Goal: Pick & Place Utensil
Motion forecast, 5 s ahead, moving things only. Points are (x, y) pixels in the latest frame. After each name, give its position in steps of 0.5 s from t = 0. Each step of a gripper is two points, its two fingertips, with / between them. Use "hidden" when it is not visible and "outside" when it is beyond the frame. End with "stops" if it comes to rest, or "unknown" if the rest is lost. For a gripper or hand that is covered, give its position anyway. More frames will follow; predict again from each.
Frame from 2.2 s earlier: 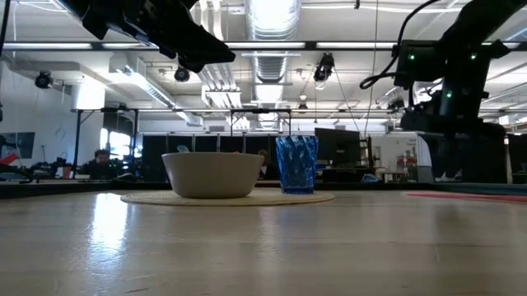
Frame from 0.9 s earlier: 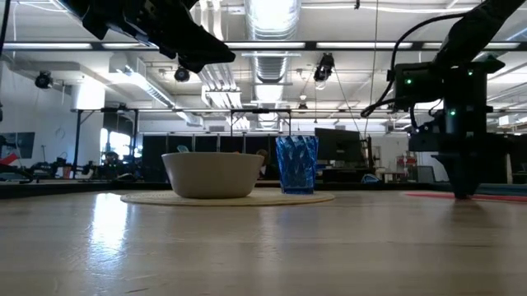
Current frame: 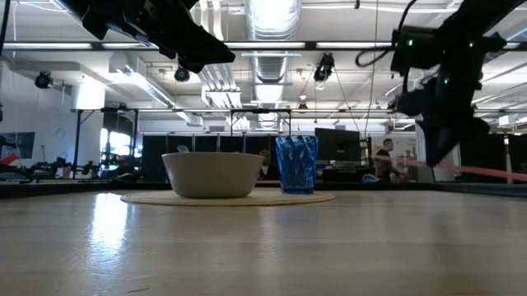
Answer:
red drinking straw: (454, 168) (407, 123) (348, 86) (325, 26) (324, 29) (300, 60) (292, 90) (292, 117) (293, 133) (288, 135) (278, 136)
robot's right gripper: (431, 167)/(431, 167) (380, 113)/(380, 113) (335, 72)/(335, 72) (322, 21)/(322, 21) (324, 17)/(324, 17) (295, 52)/(295, 52) (287, 80)/(287, 80) (287, 108)/(288, 108) (287, 122)/(287, 122) stops

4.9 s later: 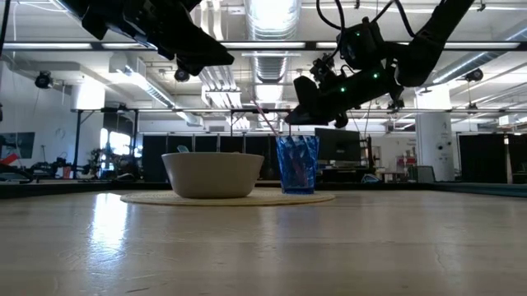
robot's left gripper: (231, 60)/(226, 53) (229, 58)/(224, 51) (198, 23)/(192, 16) (158, 21)/(157, 21) (133, 47)/(133, 47) (123, 64)/(123, 64) (122, 61)/(122, 61) (123, 58)/(123, 58) (124, 81)/(124, 81) stops
robot's right gripper: (286, 121)/(290, 123) (286, 113)/(292, 116) (301, 69)/(304, 74) (339, 27)/(339, 30) (374, 2)/(374, 2) (396, 36)/(396, 36) (414, 45)/(414, 45) (409, 61)/(409, 61) (410, 75)/(410, 75) (409, 82)/(409, 82) (409, 82)/(409, 82)

